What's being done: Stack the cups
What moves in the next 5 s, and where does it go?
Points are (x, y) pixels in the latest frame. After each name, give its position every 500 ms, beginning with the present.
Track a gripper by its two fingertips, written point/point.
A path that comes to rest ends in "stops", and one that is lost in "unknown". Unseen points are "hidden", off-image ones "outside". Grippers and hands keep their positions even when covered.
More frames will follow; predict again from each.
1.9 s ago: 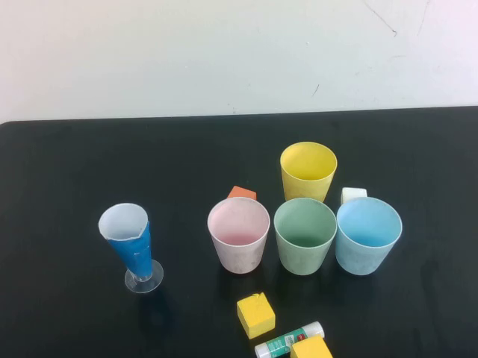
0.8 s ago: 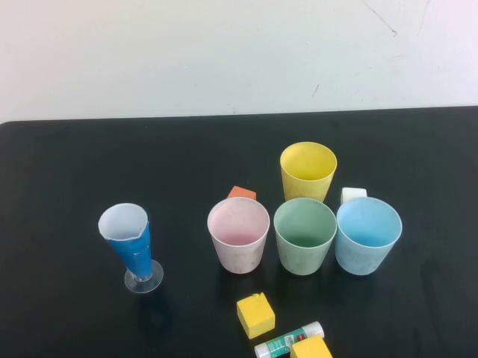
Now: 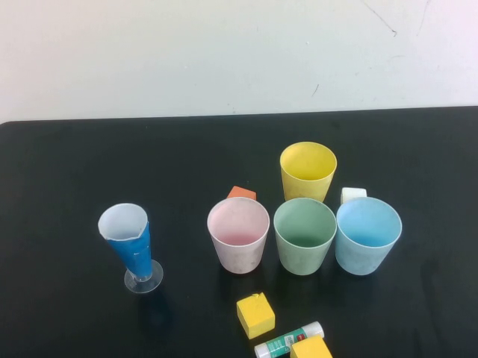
pink cup: (238, 235) (238, 235) (238, 235) (238, 235) (238, 235) (237, 234) (235, 190) (250, 176) (275, 199) (300, 222) (305, 227)
robot's left gripper: outside outside (30, 167)/(30, 167) (154, 189)/(154, 189) (204, 190)/(226, 201) (218, 222)/(242, 232) (219, 209)/(219, 210) (284, 158)/(285, 158) (296, 202)/(299, 204) (273, 149)/(280, 153) (189, 133)/(190, 133)

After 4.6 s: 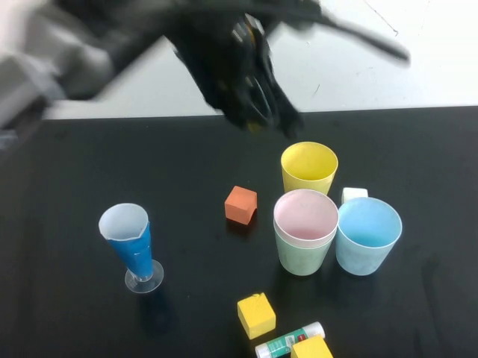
pink cup: (305, 227) (305, 227) (305, 227) (305, 227) (305, 227) (305, 227) (305, 227) (304, 217) (308, 227) stops
light blue cup: (368, 236) (368, 236) (368, 236) (368, 236) (372, 222) (389, 155) (320, 147) (308, 176) (308, 172) (326, 181) (313, 211)
robot's left gripper: (265, 118)/(267, 119) (168, 177)/(168, 177) (105, 308)/(105, 308) (94, 310)/(94, 310) (89, 305)/(89, 305) (87, 304)/(88, 304) (81, 297)/(81, 298) (80, 299)/(80, 299) (77, 288)/(77, 288) (78, 284)/(78, 284) (79, 283)/(79, 283)
robot's right gripper: outside outside outside (417, 197)/(431, 182) (366, 229)/(381, 216) (399, 142)/(400, 141) (327, 136)/(327, 135) (316, 163)/(316, 162) (317, 158)/(318, 157) (333, 168)/(334, 167) (326, 187)/(338, 171)

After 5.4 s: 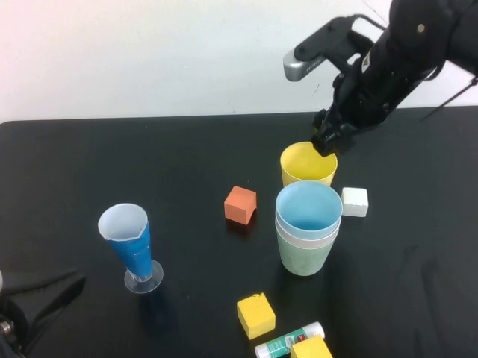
yellow cup: (308, 177) (312, 171) (332, 115) (320, 173) (312, 206) (310, 212) stops
robot's left gripper: (77, 290)/(78, 290) (74, 303)/(74, 303) (79, 309)/(79, 310) (82, 312)/(82, 312) (72, 332)/(72, 332) outside outside stops
robot's right gripper: (321, 151)/(346, 130) (322, 164)/(329, 159) (344, 76)/(345, 74) (335, 177)/(336, 175) (324, 157)/(331, 149) (351, 166)/(351, 166) (447, 268)/(448, 268) (443, 313)/(443, 313) outside outside outside

